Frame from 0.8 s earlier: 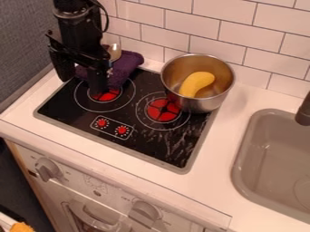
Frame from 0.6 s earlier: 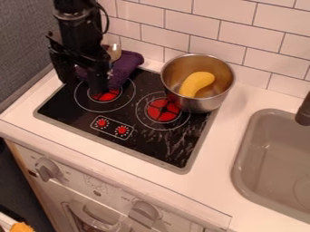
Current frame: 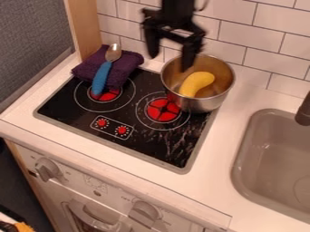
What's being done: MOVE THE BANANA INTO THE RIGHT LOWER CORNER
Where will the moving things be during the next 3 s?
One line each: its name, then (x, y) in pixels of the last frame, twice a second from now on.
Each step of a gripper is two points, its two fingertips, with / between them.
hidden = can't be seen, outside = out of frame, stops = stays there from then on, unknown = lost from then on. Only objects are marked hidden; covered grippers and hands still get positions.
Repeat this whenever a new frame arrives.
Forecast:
yellow banana: (194, 85) (193, 85) (188, 84) (176, 75) (158, 110) (157, 137) (165, 147)
black robot gripper: (153, 57)/(185, 71) (173, 71)/(202, 84) (169, 88)/(195, 98) (159, 82)/(179, 91) (138, 118)/(158, 128) (133, 144)/(155, 156) (136, 147)/(162, 162)

